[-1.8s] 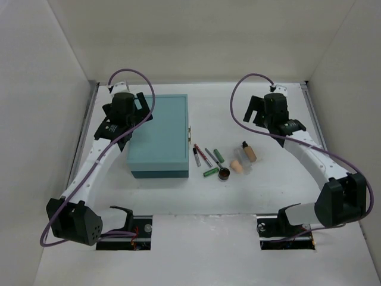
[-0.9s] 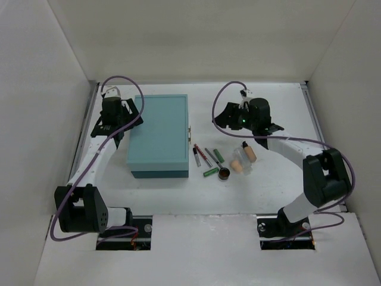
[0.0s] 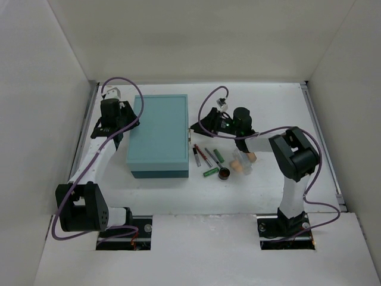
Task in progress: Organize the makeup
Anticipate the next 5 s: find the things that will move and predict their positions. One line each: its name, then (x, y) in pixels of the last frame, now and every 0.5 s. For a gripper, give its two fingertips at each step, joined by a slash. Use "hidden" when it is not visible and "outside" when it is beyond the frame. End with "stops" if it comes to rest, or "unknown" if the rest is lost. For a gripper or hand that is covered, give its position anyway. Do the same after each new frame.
clear drawer with gold handle: (175, 132) (175, 132) (175, 132) (199, 129) (202, 130) stops
foundation bottle with black cap: (249, 153) (249, 153) (249, 153) (249, 152) (249, 152) (249, 152) (249, 152) (248, 153) hidden (197, 120) hidden
robot's left gripper: (132, 121)/(137, 118) (132, 121)/(137, 118) (132, 120)/(137, 118) (133, 119)/(137, 117) (133, 115)/(136, 113) (133, 112)/(136, 111) stops
robot's right gripper: (191, 127)/(194, 130) (189, 130)/(191, 133) (189, 131)/(190, 133) (214, 126)/(215, 128) (229, 123)/(239, 127) (245, 140)/(259, 144) (246, 147)/(260, 151) (241, 155)/(254, 155) (245, 154)/(252, 154) (206, 120)/(214, 118) (196, 138)/(203, 137)

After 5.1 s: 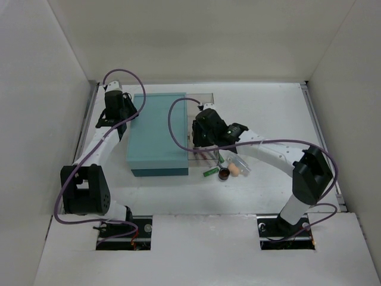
teal drawer box: (158, 135) (158, 135) (158, 135) (158, 135) (158, 135) (158, 135) (158, 135) (156, 134) (151, 130) (148, 128) (148, 129)
clear drawer with gold handle: (202, 130) (202, 130) (202, 130) (202, 130) (202, 130) (202, 130) (202, 130) (200, 130) (194, 127) (191, 123) (191, 122)
clear drawer with gold handle: (175, 139) (175, 139) (175, 139) (175, 139) (175, 139) (175, 139) (175, 139) (173, 138) (168, 135) (165, 132) (164, 132)
foundation bottle with black cap: hidden hidden (197, 141) (197, 141) (197, 141) (197, 141) (196, 141) (194, 141) (188, 138) (186, 133) (185, 132)
clear plastic bottle: (239, 163) (239, 163) (239, 163) (239, 163) (239, 162) (216, 129) (208, 128) (207, 139) (202, 136) (199, 132) (198, 132)
robot's left gripper: (132, 111)/(136, 109) (134, 109)/(135, 108) (134, 107)/(134, 107) (133, 107)/(134, 106) (133, 107)/(134, 106) (133, 107)/(134, 106) (132, 108)/(133, 108) (132, 107)/(132, 107) (129, 102)/(129, 102) (123, 102)/(123, 102) (121, 102)/(122, 102)
robot's right gripper: (195, 140)/(202, 139) (191, 143)/(203, 141) (223, 131)/(238, 133) (236, 159)/(252, 160) (236, 160)/(245, 160) (228, 124)/(238, 124) (199, 134)/(209, 134) (199, 129)/(215, 128) (225, 142)/(240, 142) (230, 157)/(244, 158) (230, 167)/(242, 168)

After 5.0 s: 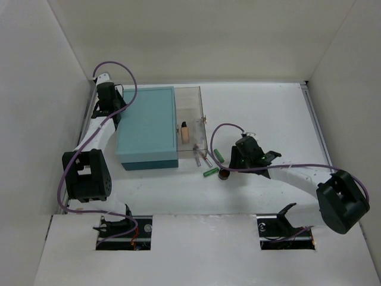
peach makeup sponge: hidden (235, 166) (228, 135) (187, 132) (190, 125) stops
green lip balm tube: (218, 155) (218, 155) (218, 155) (218, 155) (218, 155) hidden hidden hidden (221, 153) hidden (230, 146)
green lip balm tube: (211, 172) (211, 172) (211, 172) (211, 172) (211, 172) hidden hidden hidden hidden (215, 163) (214, 162)
robot's left gripper: (121, 102)/(122, 102) (119, 104)/(121, 103) (113, 112)/(119, 109) (108, 110)/(130, 102) (152, 117)/(175, 117) (226, 158)/(245, 172) (225, 168)/(241, 180) (221, 170)/(233, 178) (225, 173)/(232, 178) (227, 145)/(236, 151) (193, 98)/(201, 100)
robot's right gripper: (230, 167)/(242, 168) (233, 167)/(237, 167) (227, 139)/(230, 139) (188, 134)/(199, 132) (210, 121)/(229, 119) (266, 130)/(284, 140) (269, 133)/(287, 143) (269, 133)/(286, 143) (269, 133)/(286, 144) (265, 134)/(283, 144) (253, 134)/(271, 142)

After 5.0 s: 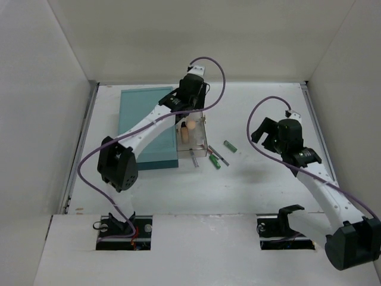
clear drawer with gold handle: (190, 122) (190, 122) (190, 122) (190, 122) (189, 122) (170, 123) (163, 123) stops
green lip balm tube: (230, 146) (234, 142) (237, 139) (236, 140) (238, 139) (240, 137) hidden hidden hidden hidden hidden
robot's left gripper: (193, 98)/(201, 100) (184, 100)/(196, 101) (172, 89)/(194, 90) (115, 116)/(136, 108) (120, 124)/(129, 119) (121, 121)/(125, 119) stops
robot's right gripper: (253, 134)/(271, 142) (239, 131)/(254, 137) (234, 133)/(244, 137) (232, 134)/(242, 137) (207, 118)/(216, 120) (189, 123)/(199, 124) (176, 124)/(187, 124) (175, 134)/(184, 135) (175, 126)/(182, 130) (177, 128)/(183, 132) (175, 128)/(180, 132)

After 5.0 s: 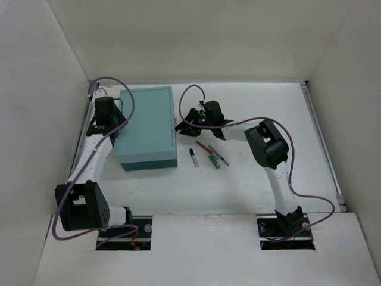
clear drawer with gold handle: (163, 132) (163, 132) (163, 132) (163, 132) (163, 132) (180, 131) (188, 131) stops
red lip pencil with silver cap: (208, 150) (208, 150) (208, 150) (208, 150) (208, 150) (208, 150) (212, 148) stops
short black and silver makeup pencil: (194, 158) (194, 158) (194, 158) (194, 158) (194, 158) (202, 157) (208, 155) stops
robot's left gripper: (119, 121)/(122, 119) (118, 121)/(122, 119) (117, 118)/(120, 117) (117, 118)/(119, 116) (116, 118)/(119, 116) (117, 117)/(119, 116) (117, 110)/(119, 109) (121, 104)/(123, 103) (112, 112)/(131, 104) (105, 122)/(124, 111) (111, 129)/(131, 118)
robot's right gripper: (175, 128)/(180, 132) (177, 127)/(177, 127) (176, 127)/(179, 130) (174, 129)/(177, 133) (175, 128)/(177, 132) (195, 126)/(197, 129) (204, 126)/(206, 129) (208, 128)/(211, 131) (223, 114)/(237, 117) (237, 130)/(252, 128) (240, 134)/(252, 132)

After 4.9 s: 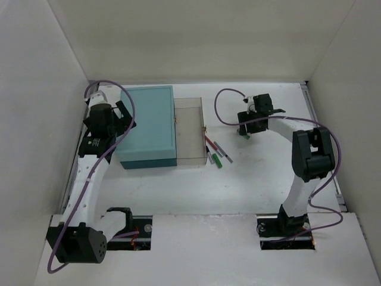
green lip balm tube: (243, 133) (243, 133) (243, 133) (223, 137) (211, 136) stops
red lip pencil with silver cap: (214, 146) (214, 146) (214, 146) (214, 149) (214, 152) stops
robot's left gripper: (111, 128)/(131, 118) (109, 131)/(129, 121) (101, 133)/(120, 121) (99, 131)/(118, 119) (98, 131)/(117, 118) (99, 131)/(117, 119) (99, 132)/(118, 119) (101, 133)/(120, 121) stops
robot's right gripper: (240, 133)/(252, 130) (241, 134)/(250, 131) (243, 139)/(251, 136) (246, 135)/(246, 134) (242, 136)/(243, 135) (210, 125)/(215, 123) (204, 127)/(210, 126) (206, 128)/(213, 127) (211, 131)/(218, 130) (205, 135)/(213, 133) (209, 135)/(212, 134)

